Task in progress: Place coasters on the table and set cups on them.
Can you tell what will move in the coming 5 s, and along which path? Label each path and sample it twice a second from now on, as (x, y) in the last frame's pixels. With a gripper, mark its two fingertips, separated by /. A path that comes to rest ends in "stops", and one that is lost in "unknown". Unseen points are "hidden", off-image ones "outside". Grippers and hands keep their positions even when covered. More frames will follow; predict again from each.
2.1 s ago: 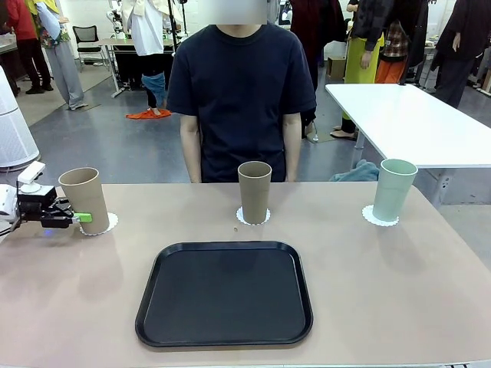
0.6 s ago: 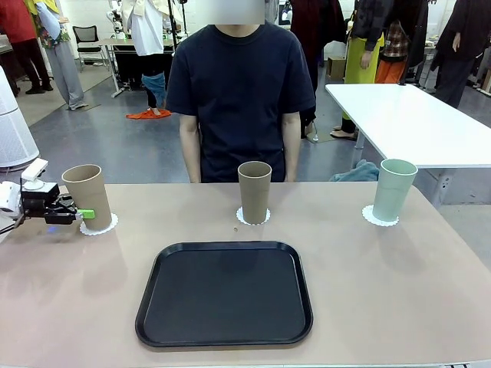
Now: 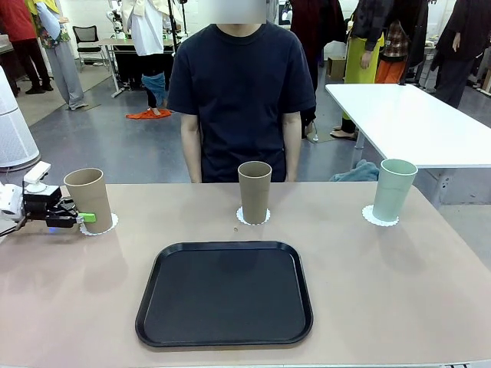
robot's left gripper: (96, 218)/(107, 203) (96, 218)/(107, 203) (94, 220)/(107, 202) (94, 220)/(107, 202) (93, 222)/(107, 205) (91, 225)/(106, 207) (88, 227)/(103, 209) (85, 225)/(99, 207) (76, 224)/(90, 206) (50, 225)/(68, 207) outside/(11, 200)

